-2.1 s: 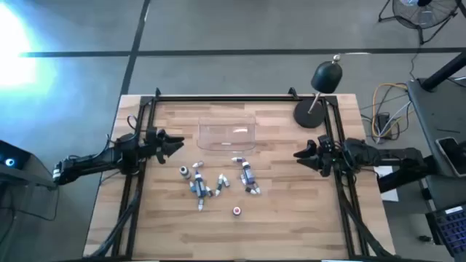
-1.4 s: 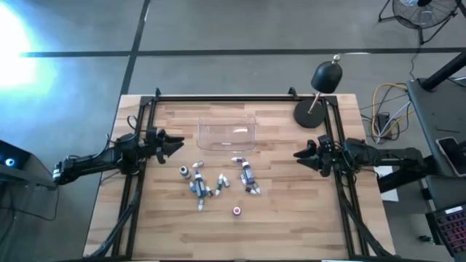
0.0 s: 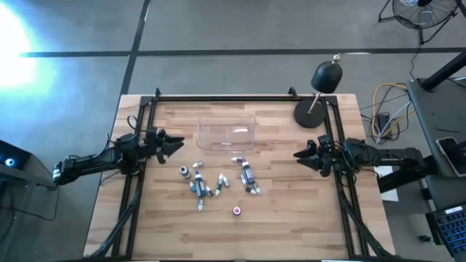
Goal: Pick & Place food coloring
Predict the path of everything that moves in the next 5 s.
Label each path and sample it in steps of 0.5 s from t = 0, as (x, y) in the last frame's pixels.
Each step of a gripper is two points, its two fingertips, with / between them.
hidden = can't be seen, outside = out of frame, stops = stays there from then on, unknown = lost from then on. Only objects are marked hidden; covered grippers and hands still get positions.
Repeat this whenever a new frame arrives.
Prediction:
large purple food coloring bottle: (248, 172) (248, 172) (248, 172) (248, 172) (248, 172) (248, 172) (248, 172) (248, 172) (249, 160) (253, 139) (271, 178)
robot's right gripper: (296, 161)/(294, 156) (296, 158)/(293, 154) (294, 145)/(293, 144) (278, 157)/(280, 158) (256, 173)/(263, 171) (242, 167)/(253, 163) (242, 170)/(251, 166) (245, 168)/(250, 166) (245, 147)/(250, 144) (251, 137)/(257, 133) (267, 175)/(272, 173)

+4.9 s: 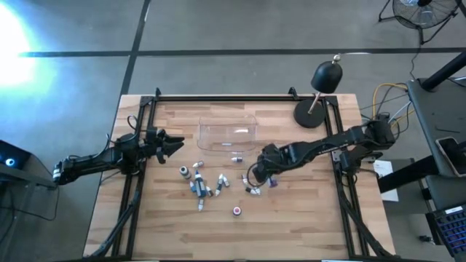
large purple food coloring bottle: (270, 177) (275, 183) (275, 182) (276, 182) (280, 184) (280, 185) (280, 185) (278, 181) (270, 164) hidden hidden
robot's right gripper: (264, 171)/(269, 169) (268, 177)/(276, 175) (266, 173)/(276, 171) (271, 173)/(278, 171) (274, 173)/(276, 172) (271, 173)/(279, 172) (272, 178)/(280, 176) (273, 177)/(277, 176) (265, 142)/(269, 140) (268, 140)/(273, 139) (272, 141)/(277, 140)

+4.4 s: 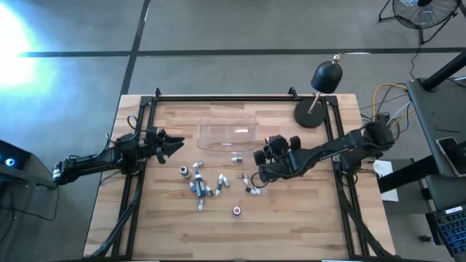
robot's right gripper: (267, 139)/(271, 138) (271, 140)/(277, 139) (271, 142)/(278, 141) (280, 142)/(290, 141) (271, 147)/(283, 147) (268, 144)/(279, 141) (269, 143)/(277, 140) (270, 144)/(278, 141) (271, 144)/(277, 142) (272, 143)/(276, 141) (264, 122)/(268, 121)

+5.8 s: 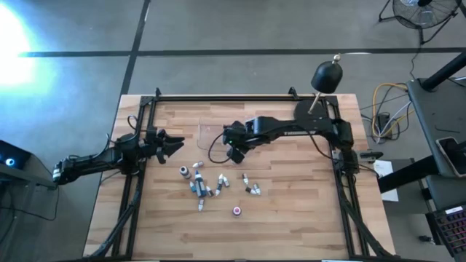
robot's right gripper: (242, 144)/(245, 141) (246, 148)/(250, 143) (247, 144)/(254, 137) (261, 168)/(268, 161) (257, 185)/(264, 180) (254, 189)/(262, 185) (258, 190)/(265, 187) (261, 188)/(264, 186) (253, 185)/(255, 184) (239, 141)/(241, 140) (226, 131)/(230, 129)

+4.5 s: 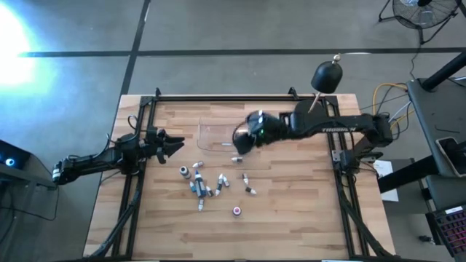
small dark red food coloring bottle: (250, 191) (250, 191) (250, 191) hidden hidden hidden hidden (248, 187) (246, 181) (245, 177) hidden
small white-capped food coloring bottle: (245, 179) hidden hidden (245, 179) (245, 179) (245, 179) (245, 179) (245, 179) (240, 177) (232, 173) (232, 172)
robot's right gripper: (239, 141)/(241, 140) (226, 131)/(230, 129) (247, 155)/(252, 146) (261, 191)/(266, 182) (249, 203)/(253, 194) (250, 195)/(254, 186) (252, 194)/(255, 186) (252, 191)/(254, 186) (251, 191)/(251, 191) (247, 181)/(248, 180) (245, 182)/(250, 177)

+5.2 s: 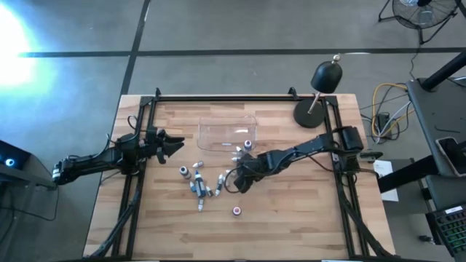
robot's right gripper: (244, 181)/(249, 177) (248, 179)/(249, 177) (228, 146)/(230, 144) (232, 155)/(236, 145) (249, 199)/(244, 187) (242, 221)/(234, 206) (236, 221)/(230, 205) (237, 219)/(233, 206) (237, 218)/(234, 208) (237, 212)/(235, 207) (235, 179)/(236, 174)

